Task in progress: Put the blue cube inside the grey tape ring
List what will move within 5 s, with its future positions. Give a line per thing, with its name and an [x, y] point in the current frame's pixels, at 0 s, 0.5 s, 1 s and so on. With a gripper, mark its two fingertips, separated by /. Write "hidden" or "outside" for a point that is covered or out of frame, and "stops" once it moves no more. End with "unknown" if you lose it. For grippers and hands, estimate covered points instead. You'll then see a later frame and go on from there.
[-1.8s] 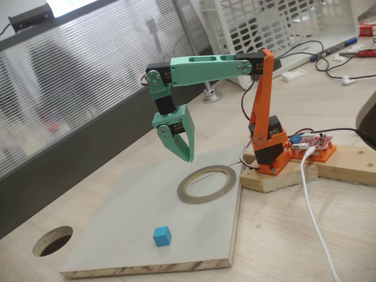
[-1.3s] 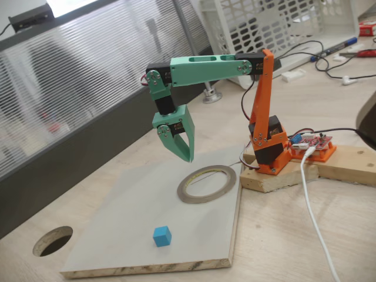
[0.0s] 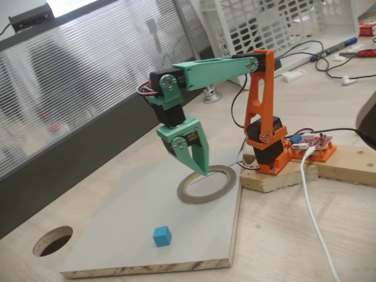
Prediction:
gripper: [207, 187]/[206, 186] [217, 190]/[216, 189] [217, 191]/[216, 190] [203, 221]/[202, 220] [195, 226]/[194, 225] [182, 230]/[181, 229] [180, 232]/[180, 231] [180, 232]/[179, 231] [181, 233]/[177, 225] [188, 209]/[167, 179] [187, 208]/[165, 177]

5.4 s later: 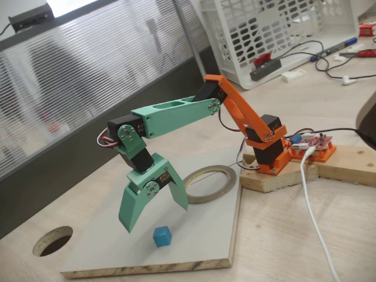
blue cube: [162, 236] [162, 236] [162, 236] [162, 236] [162, 236] [162, 236] [160, 237] [158, 239] [159, 239] [157, 226] [151, 195]
gripper: [187, 208]/[165, 177] [175, 224]/[157, 191] [197, 233]/[173, 198] [195, 233]/[172, 199] [195, 235]/[172, 200] [199, 238]/[179, 209] [196, 243]/[178, 214] [177, 248]/[169, 228] [175, 252]/[171, 241] [174, 250]/[172, 245] [168, 203]/[167, 199]

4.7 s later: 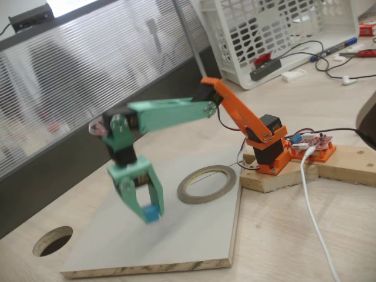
blue cube: [151, 213] [150, 179] [181, 183] [199, 185] stops
gripper: [158, 232]/[156, 228] [162, 191]/[162, 187] [186, 188]/[188, 184] [203, 199]/[205, 195] [203, 195]/[205, 191] [203, 195]/[206, 191] [203, 195]/[206, 190] [220, 180]/[231, 150] [204, 154]/[218, 125] [201, 152]/[215, 124] [205, 157]/[215, 137]

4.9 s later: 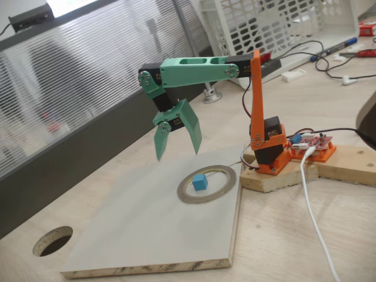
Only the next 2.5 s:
gripper: [203, 154]/[215, 129] [206, 158]/[207, 157] [206, 159]/[207, 157] [205, 155]/[206, 153] stops

